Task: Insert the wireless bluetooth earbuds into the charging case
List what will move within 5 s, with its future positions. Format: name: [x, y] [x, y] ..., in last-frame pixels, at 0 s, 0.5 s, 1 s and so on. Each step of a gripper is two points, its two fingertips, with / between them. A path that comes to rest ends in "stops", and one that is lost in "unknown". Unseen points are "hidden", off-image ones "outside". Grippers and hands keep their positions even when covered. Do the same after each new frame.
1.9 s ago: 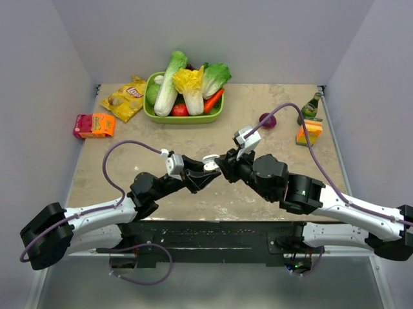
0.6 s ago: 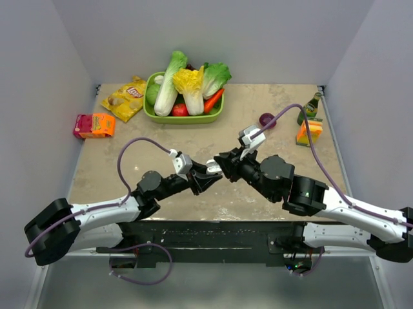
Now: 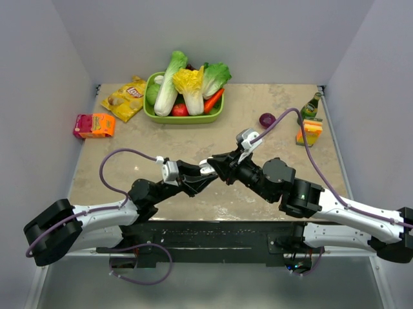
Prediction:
robot's right gripper: [208, 159]/[211, 156] [202, 162]/[205, 160] [202, 163]/[205, 161] [203, 163]/[205, 161] [204, 163]/[206, 161] [204, 163]/[206, 160] [203, 164]/[205, 162] [201, 168]/[209, 161] [203, 168]/[215, 157] [210, 159]/[221, 151] [209, 159]/[222, 150]

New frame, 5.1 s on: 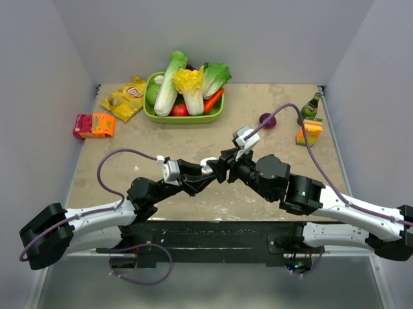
robot's right gripper: [207, 161]/[220, 152] [208, 161]/[221, 151] [203, 158]/[218, 148] [203, 159]/[218, 149] [198, 161]/[220, 147] [198, 162]/[220, 149] [200, 163]/[222, 149] [202, 164]/[224, 151] [204, 164]/[225, 151] [210, 161]/[232, 149] [210, 160]/[232, 146]

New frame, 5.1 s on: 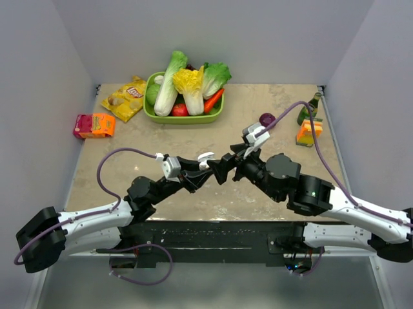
white open charging case: [206, 161] [206, 161] [206, 162] [202, 164] [198, 168] [194, 171] stops
white earbud: hidden hidden hidden [207, 166] [203, 169] [199, 173] stops
robot's left gripper: [213, 162]/[216, 168] [213, 163]/[217, 168] [213, 163]/[216, 169] [209, 165]/[212, 170] [200, 171]/[202, 177] [199, 175]/[202, 181] stops
robot's right gripper: [207, 160]/[229, 146] [201, 164]/[222, 149] [207, 162]/[229, 148] [228, 151]/[252, 144] [253, 166]/[256, 166] [252, 171]/[252, 171] [250, 167]/[250, 167] [242, 157]/[244, 158] [237, 148]/[248, 148] [243, 155]/[254, 155] [244, 158]/[254, 158]

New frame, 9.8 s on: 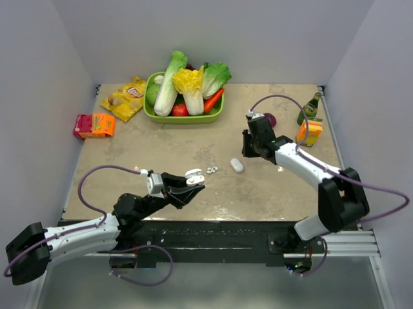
white open charging case: [194, 177] [197, 170] [201, 164] [205, 161] [209, 159] [210, 160] [210, 160] [210, 159] [210, 159] [210, 160] [207, 162]
white earbud: [199, 179] [202, 171] [206, 165] [210, 163] [214, 162] [215, 162] [216, 162] [216, 162] hidden hidden [210, 165]
robot's left gripper: [202, 179]/[204, 185] [203, 172]/[206, 178] [208, 163]/[211, 170] [211, 162]/[215, 168] [215, 160]/[219, 166] stops
robot's right gripper: [244, 152]/[246, 151] [231, 134]/[234, 133] [213, 149]/[215, 147] [210, 154]/[212, 152] [215, 151]/[218, 148] [216, 150]/[218, 148] [215, 151]/[218, 149] [214, 153]/[217, 151] [211, 153]/[216, 149] [207, 153]/[216, 145] [219, 146]/[229, 138]

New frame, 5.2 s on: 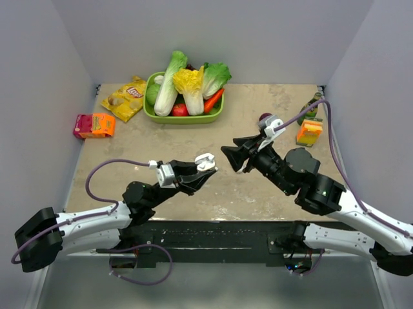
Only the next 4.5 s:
robot's right gripper: [221, 147]/[232, 139] [216, 153]/[227, 145] [211, 158]/[221, 150] [213, 160]/[222, 150] [211, 156]/[221, 147] [210, 157]/[220, 148] [217, 153]/[228, 145] [215, 154]/[227, 146] [211, 157]/[222, 149] [219, 153]/[234, 144]

